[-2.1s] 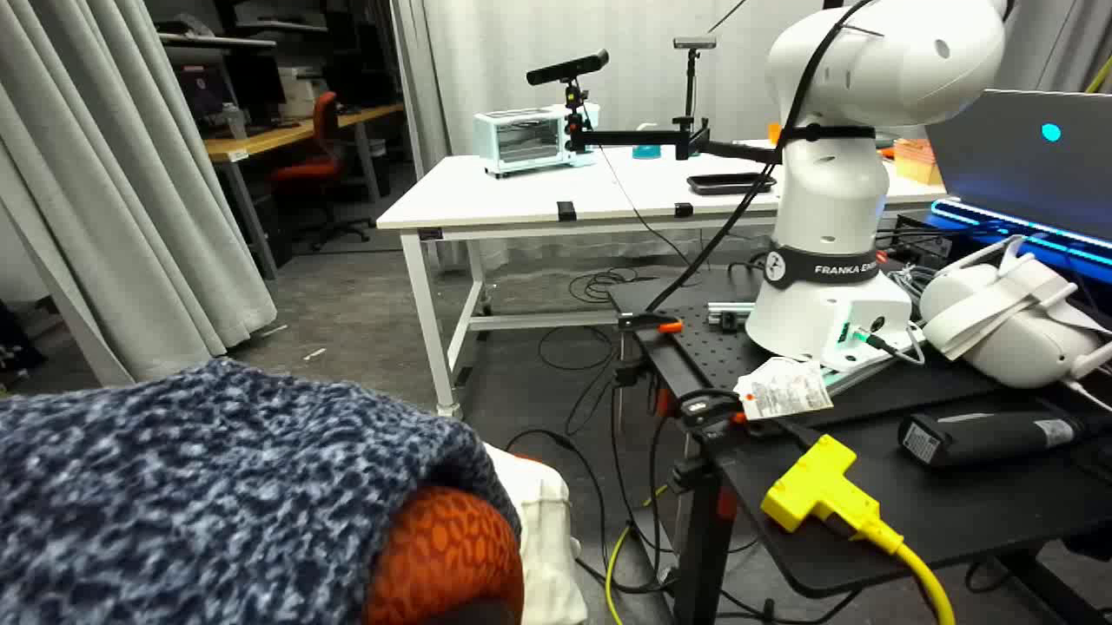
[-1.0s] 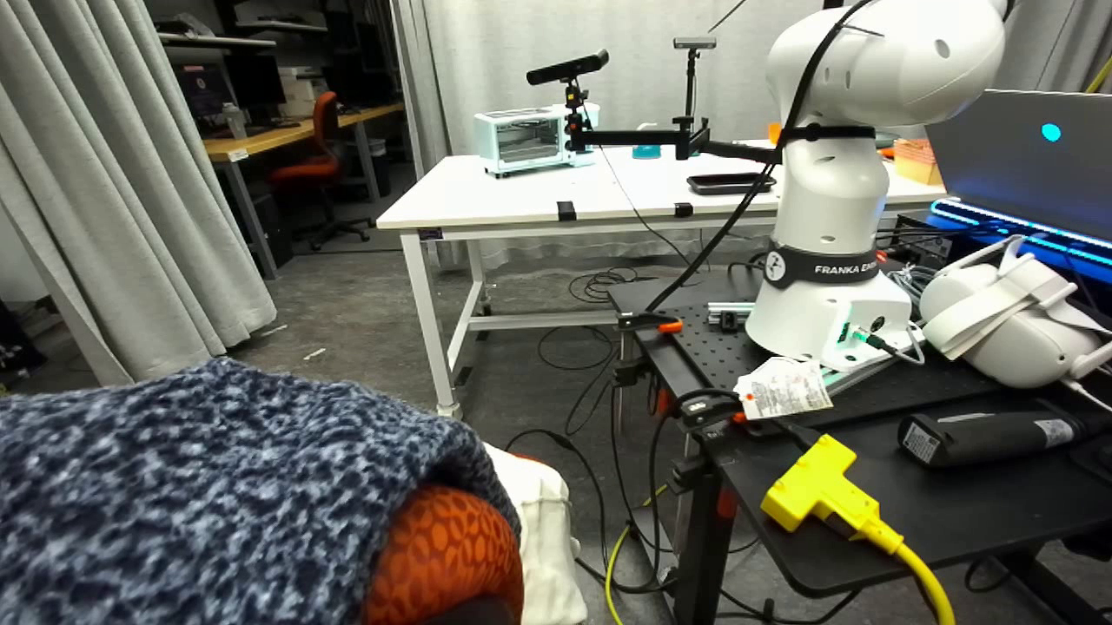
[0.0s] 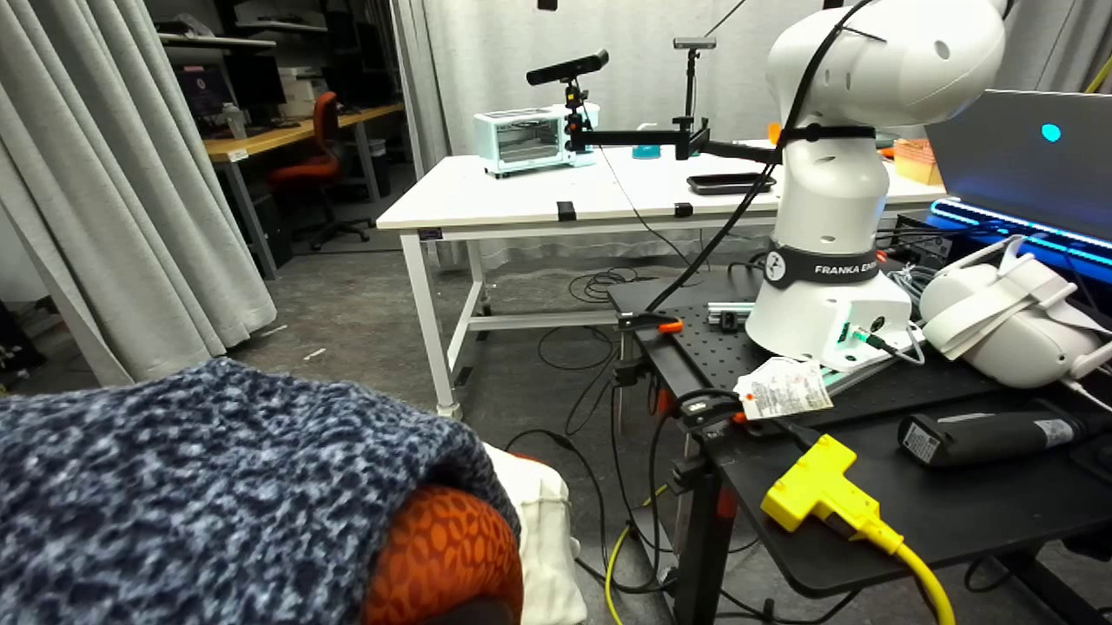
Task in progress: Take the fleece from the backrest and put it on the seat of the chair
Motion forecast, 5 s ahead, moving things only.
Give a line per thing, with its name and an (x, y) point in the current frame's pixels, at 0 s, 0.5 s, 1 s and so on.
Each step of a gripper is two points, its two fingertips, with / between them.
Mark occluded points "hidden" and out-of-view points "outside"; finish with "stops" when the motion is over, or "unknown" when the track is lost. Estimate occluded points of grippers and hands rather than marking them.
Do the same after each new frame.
black robot gripper: (546, 9)/(551, 9) (523, 62)/(532, 58) (523, 52)/(533, 46) (516, 61)/(525, 54) (493, 87)/(499, 79) (454, 130)/(459, 121) (397, 191)/(403, 184) (340, 253)/(348, 246) (288, 314)/(310, 307) (259, 350)/(290, 344) (256, 360)/(290, 355)

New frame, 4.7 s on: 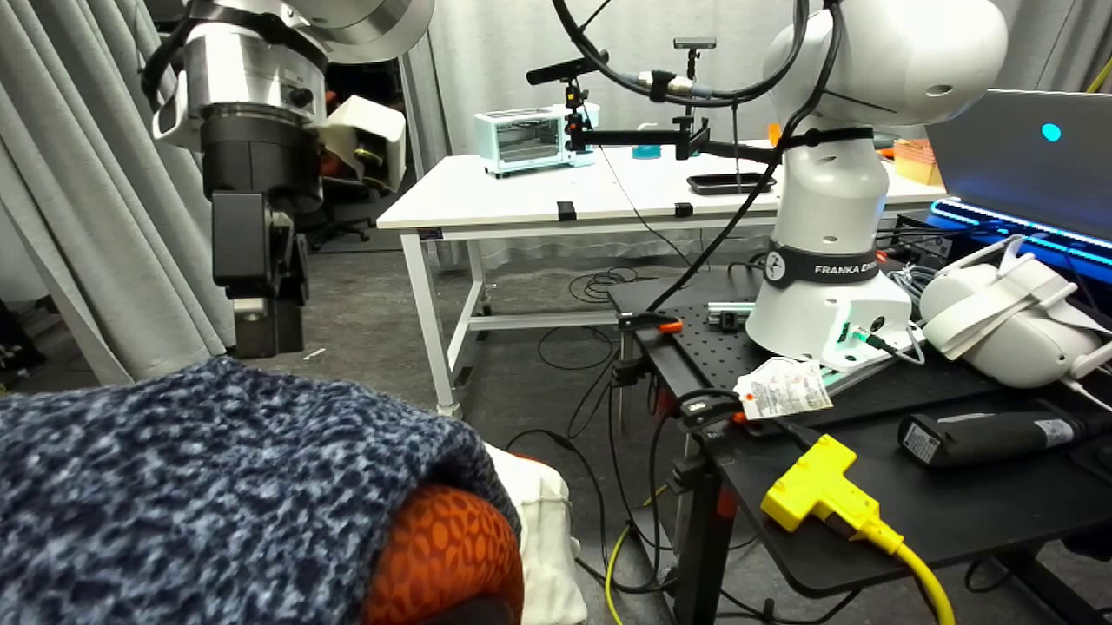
blue speckled fleece: (217, 500) (217, 500) (217, 501) (217, 502) (212, 512) (208, 520) (195, 504) (195, 447) (248, 412) (312, 400) (368, 383)
orange office chair: (330, 564) (330, 564) (330, 564) (330, 564) (327, 566) (313, 570) (297, 571) (283, 567) (273, 560) (264, 551) (256, 541)
black robot gripper: (254, 356)/(287, 351) (257, 362)/(292, 357) (236, 373)/(273, 366) (208, 393)/(248, 380) (97, 542)/(170, 455) (36, 559)/(91, 480) (9, 492)/(50, 438) (99, 316)/(130, 296) (258, 216)/(277, 206) (354, 191)/(368, 181) (387, 194)/(401, 182)

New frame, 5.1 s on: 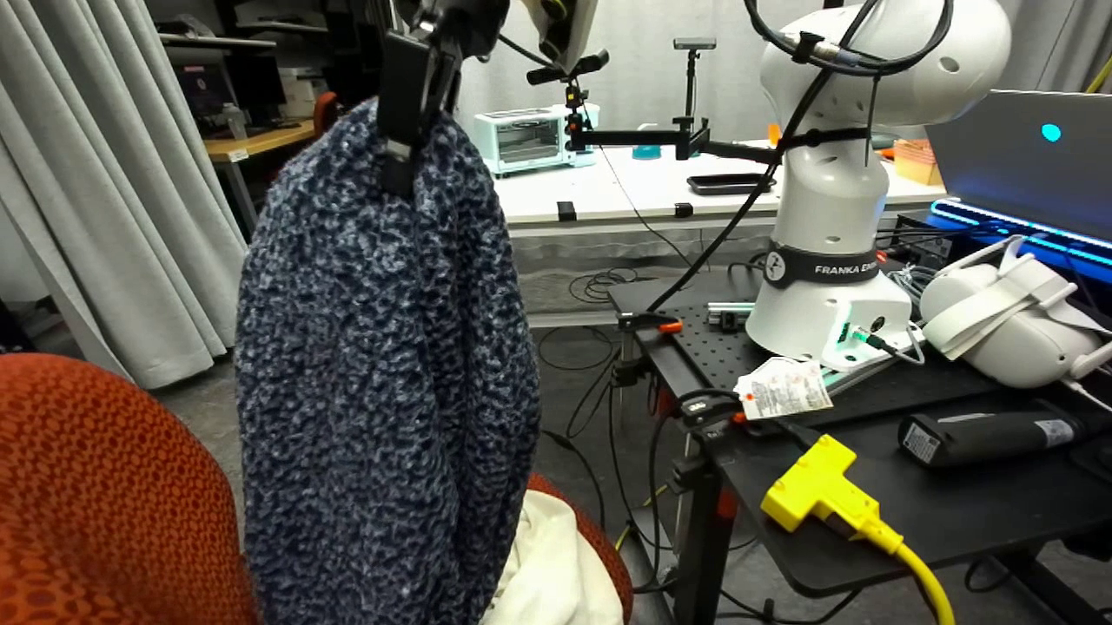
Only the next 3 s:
blue speckled fleece: (382, 379) (286, 318) (356, 455) (383, 502) (400, 529) stops
black robot gripper: (396, 194)/(410, 182) (261, 80)/(283, 69) (261, 184)/(287, 193) (282, 242)/(304, 249) (304, 278)/(324, 288) (326, 282)/(346, 300) (349, 285)/(369, 313)

